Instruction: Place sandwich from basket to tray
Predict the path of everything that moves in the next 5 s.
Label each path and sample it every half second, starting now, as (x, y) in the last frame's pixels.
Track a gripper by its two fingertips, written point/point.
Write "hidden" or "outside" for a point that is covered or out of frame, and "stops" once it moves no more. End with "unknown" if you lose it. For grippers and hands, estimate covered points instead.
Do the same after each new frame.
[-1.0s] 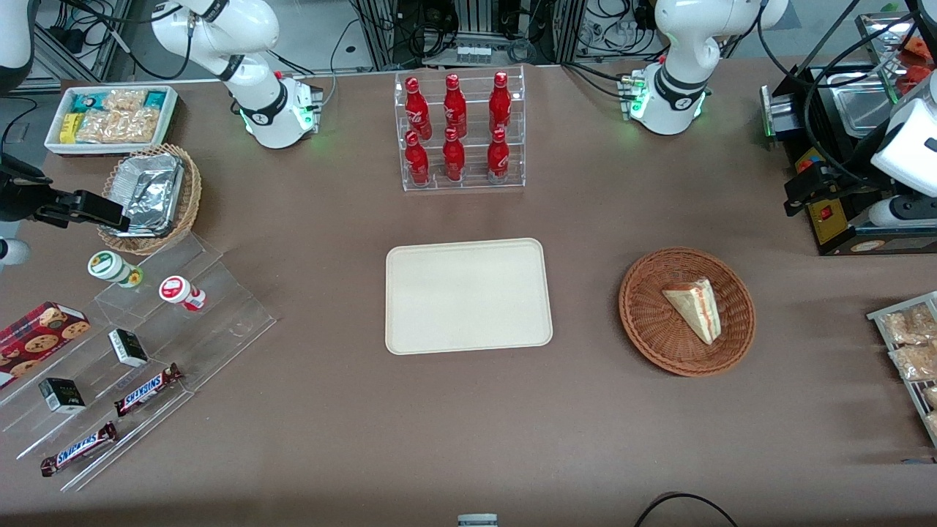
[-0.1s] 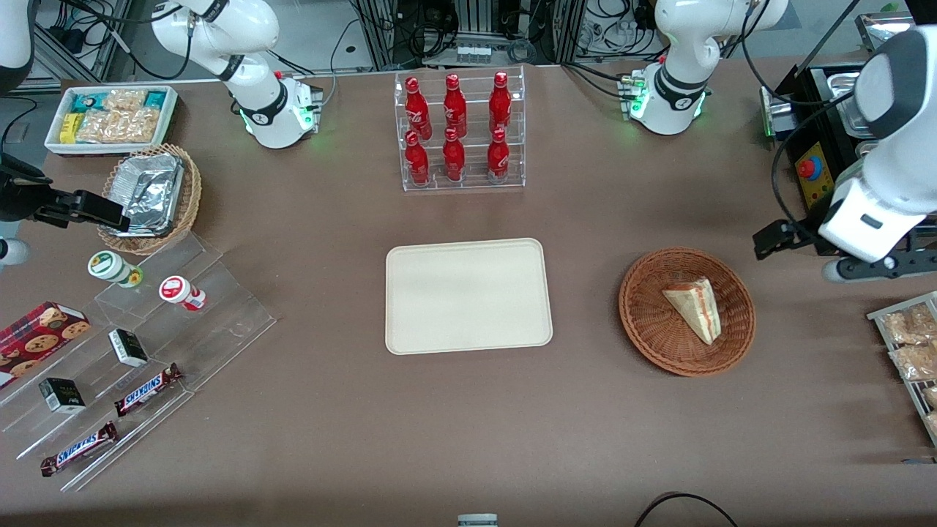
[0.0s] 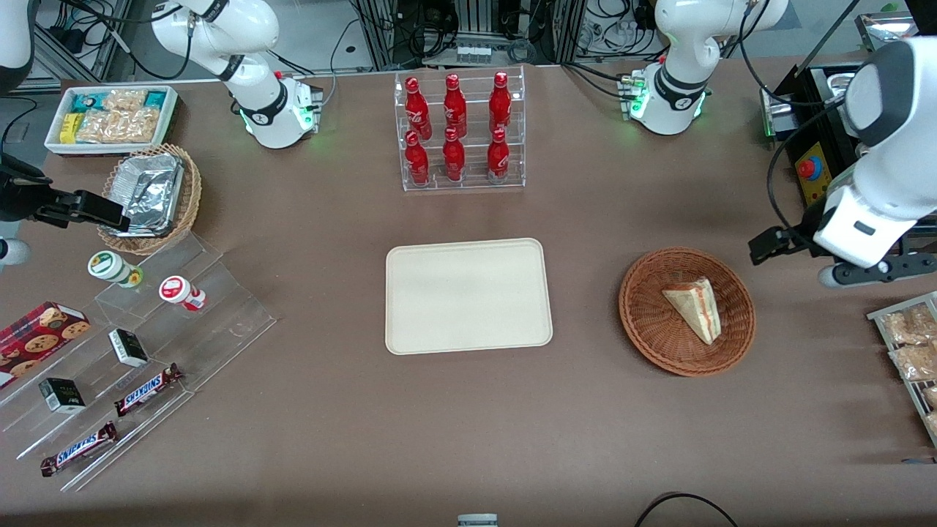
triangular sandwich: (697, 309) (697, 309) (697, 309) (697, 309) (697, 309) (697, 309) (697, 309) (705, 306) (669, 305) (577, 303) (507, 293)
gripper: (754, 261)/(807, 253) (724, 287)/(765, 269) (705, 292)/(740, 273) (691, 302)/(722, 282) (685, 302)/(715, 282) (681, 303)/(710, 283) (688, 299)/(698, 292) (705, 291)/(711, 288) (669, 284)/(676, 282) (570, 278)/(578, 277) (498, 270)/(505, 269)

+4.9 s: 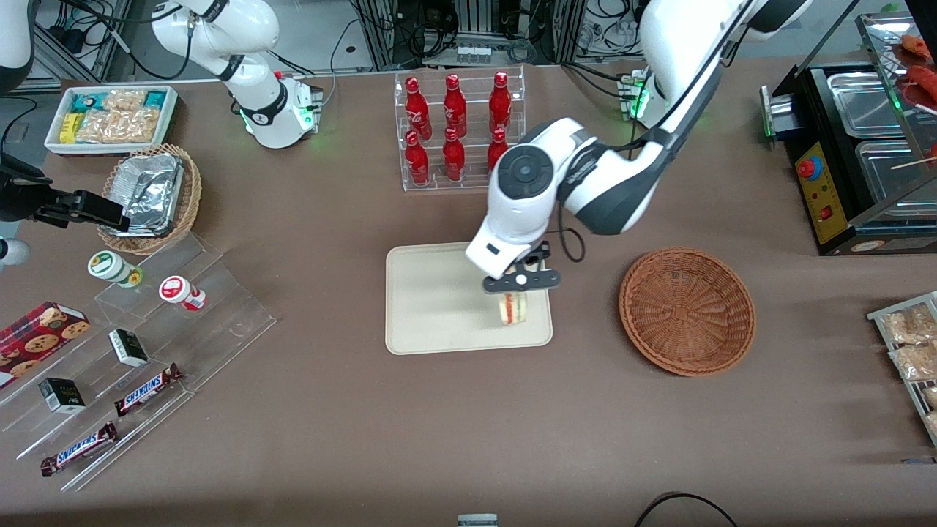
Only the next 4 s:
triangular sandwich: (512, 293) (473, 294) (470, 296) stops
gripper: (505, 269)/(512, 269) (468, 275)/(475, 275) (461, 276)/(468, 275) (462, 281)/(469, 280) (449, 286)/(485, 283) (509, 285)/(557, 272) (623, 279)/(675, 268) (719, 252)/(776, 245) (775, 237)/(835, 232)

